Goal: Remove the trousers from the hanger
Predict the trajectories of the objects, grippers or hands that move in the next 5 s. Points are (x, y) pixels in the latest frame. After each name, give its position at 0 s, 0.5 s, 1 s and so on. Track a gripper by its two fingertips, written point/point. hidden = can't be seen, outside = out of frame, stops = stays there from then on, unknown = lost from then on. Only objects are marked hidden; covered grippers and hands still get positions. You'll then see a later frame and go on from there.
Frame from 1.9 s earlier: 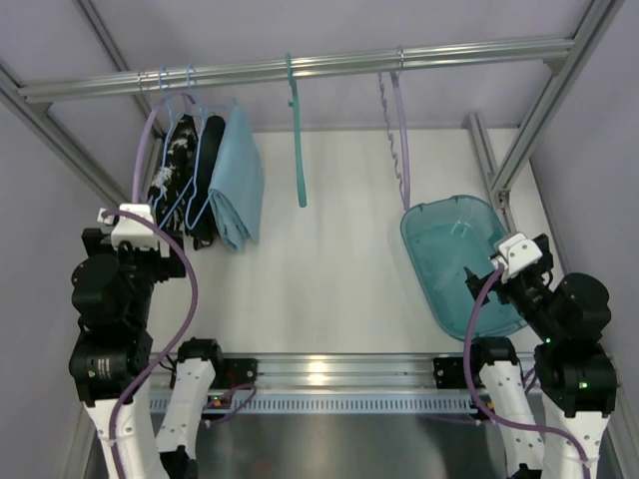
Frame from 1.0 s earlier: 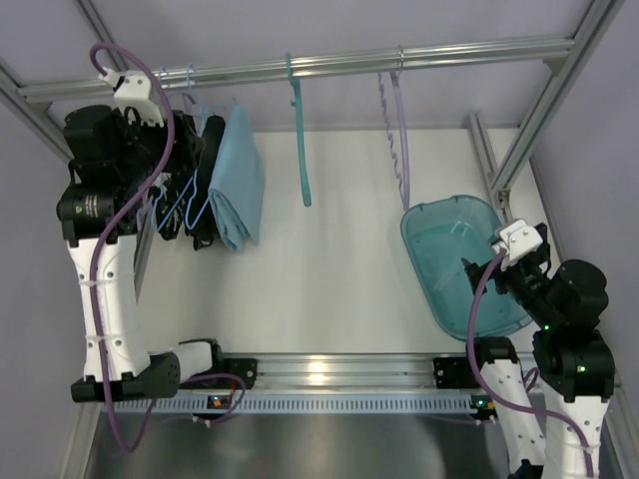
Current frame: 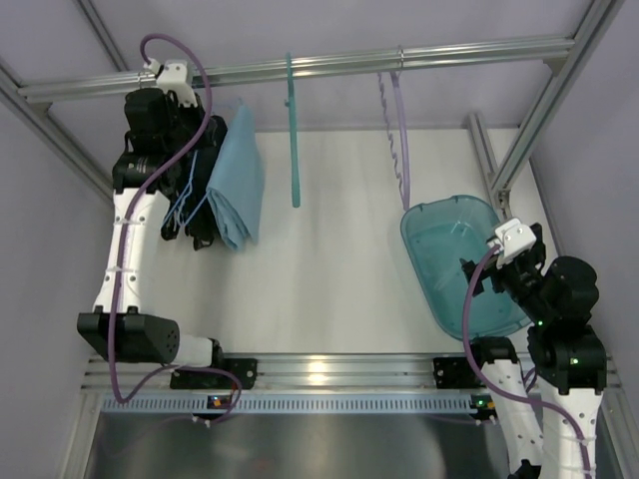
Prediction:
light blue trousers: (237, 181) (245, 173) (243, 178) (242, 200) (246, 231) (251, 244) (246, 242) (243, 239) (245, 236) (247, 230) (250, 218)
blue wire hanger: (205, 152) (210, 150) (208, 160) (204, 189) (206, 220) (207, 228) (205, 226) (204, 225) (203, 226) (203, 225) (202, 220)
robot's left gripper: (212, 121)/(213, 122) (212, 118)/(212, 118) (205, 111)/(205, 111) (203, 150)/(203, 150) (204, 197)/(204, 197) (208, 196)/(208, 196) (204, 192)/(204, 192) stops
robot's right gripper: (462, 258)/(502, 236) (462, 257)/(502, 235) (463, 255)/(503, 232) (450, 244)/(488, 219) (406, 245)/(429, 210) (323, 297)/(330, 252) (237, 287)/(250, 249) (222, 283)/(238, 247) (225, 274)/(240, 245) (232, 261)/(244, 240) (241, 236)/(241, 235)

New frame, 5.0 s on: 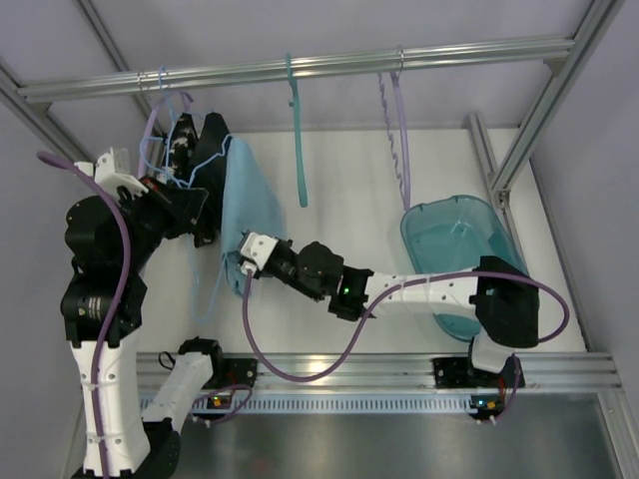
light blue trousers: (251, 218) (259, 234) (266, 266) (289, 261) (364, 273) (430, 270) (504, 273) (472, 274) (452, 262) stops
blue wire hanger: (202, 220) (208, 229) (221, 247) (225, 252) (227, 255) (228, 253) (226, 245) (215, 229) (200, 194) (213, 153) (237, 135)
purple hanger with wavy bar: (396, 133) (396, 133) (396, 133) (396, 133) (396, 133) (403, 121) (398, 131) (390, 133) (396, 133) (392, 133) (400, 133)
robot's left gripper: (203, 191)/(203, 191) (201, 199)/(201, 199) (216, 212)/(216, 212) (221, 224)/(221, 224) (224, 232)/(224, 232) (225, 228)/(225, 228) (223, 219)/(223, 219) (215, 206)/(215, 206) (202, 168)/(202, 168) (211, 121)/(211, 122) (239, 111)/(239, 111)
robot's right gripper: (240, 235)/(241, 235) (251, 232)/(251, 232) (272, 251)/(273, 250) (303, 257)/(303, 256) (374, 242)/(374, 242) (445, 238)/(445, 238) (532, 235)/(532, 235) (498, 237)/(499, 237) (456, 222)/(476, 215) (459, 219)/(500, 210) (469, 218)/(514, 210)

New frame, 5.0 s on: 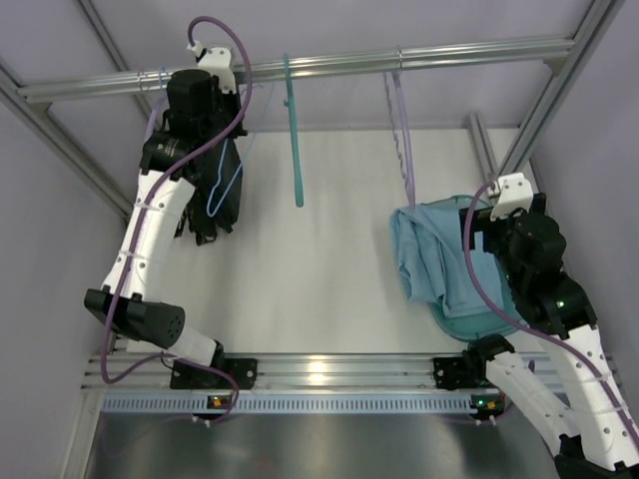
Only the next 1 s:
robot's left gripper: (239, 111)/(239, 111) (235, 113)/(255, 116) (206, 131)/(249, 141)

